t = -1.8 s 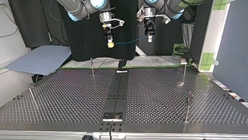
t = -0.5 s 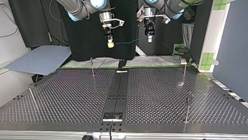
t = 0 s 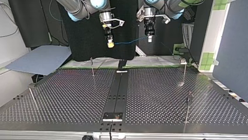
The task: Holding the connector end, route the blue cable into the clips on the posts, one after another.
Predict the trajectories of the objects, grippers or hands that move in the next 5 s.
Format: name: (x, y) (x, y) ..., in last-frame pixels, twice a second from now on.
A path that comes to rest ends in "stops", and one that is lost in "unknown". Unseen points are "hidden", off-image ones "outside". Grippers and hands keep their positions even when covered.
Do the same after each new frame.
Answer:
robot's right gripper: (111, 44) (111, 44) (111, 44) (111, 44) (111, 44) (111, 44) (111, 44) (111, 44) (111, 44) (111, 44) (113, 39)

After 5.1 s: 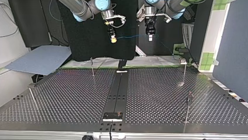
blue cable: (146, 36) (147, 37) (151, 43) (156, 51) (162, 60) (166, 67) (171, 73) (174, 80) (177, 87) (178, 88) (180, 89)
robot's left gripper: (150, 39) (150, 40) (156, 43) (161, 54) (175, 66) (185, 71) (192, 77) (200, 87) (200, 92) (201, 97) (204, 102)
robot's right gripper: (113, 39) (114, 41) (119, 48) (121, 58) (123, 65) (129, 70) (136, 74) (140, 79) (139, 84) (139, 84) (137, 85)

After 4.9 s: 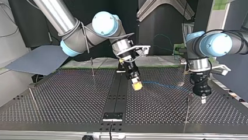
blue cable: (180, 89) (180, 91) (180, 93) (179, 96) (179, 96) (178, 96) (176, 96) (175, 95) (174, 93) stops
robot's left gripper: (203, 101) (206, 105) (204, 108) (205, 111) (207, 112) (210, 108) (206, 104) (198, 91) (196, 85) (196, 87) (194, 86)
robot's right gripper: (138, 84) (137, 86) (134, 90) (127, 96) stops

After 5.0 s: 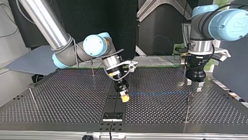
robot's left gripper: (194, 86) (191, 85) (173, 83) (173, 92) (171, 100) (172, 100) (173, 100) (173, 100) (174, 99) (174, 99) (169, 96)
robot's right gripper: (126, 96) (127, 95) (127, 95) (127, 95) (127, 95) (126, 95) (127, 95) (126, 95) (126, 95) (126, 95) (124, 92)

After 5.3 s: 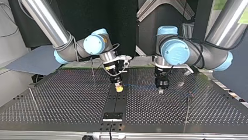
blue cable: (172, 91) (170, 87) (167, 83) (164, 81) (162, 80) (162, 79) (161, 77) (159, 77) (157, 79) (154, 80) (150, 80)
robot's left gripper: (160, 91) (150, 83) (143, 76) (132, 66) (130, 59) (125, 57) (121, 51) (115, 50) (106, 50) (103, 51) (102, 50)
robot's right gripper: (120, 86) (114, 78) (112, 70) (108, 63) (105, 57) (101, 51) (95, 49) (88, 48) (87, 46) (83, 47) (77, 50)

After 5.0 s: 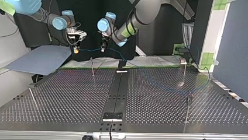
blue cable: (150, 80) (150, 78) (153, 73) (155, 70) (155, 71) (154, 71) (153, 71) (153, 71) (152, 71) (151, 72) (150, 75)
robot's left gripper: (102, 50) (101, 50) (98, 55) (95, 57) (97, 57) (97, 60) (98, 60) (99, 64) (101, 66) (101, 69) (101, 71)
robot's right gripper: (77, 50) (75, 54) (74, 56) (74, 56) (73, 56) (74, 58) (74, 59) (73, 60) (73, 63) (72, 66) (70, 70)

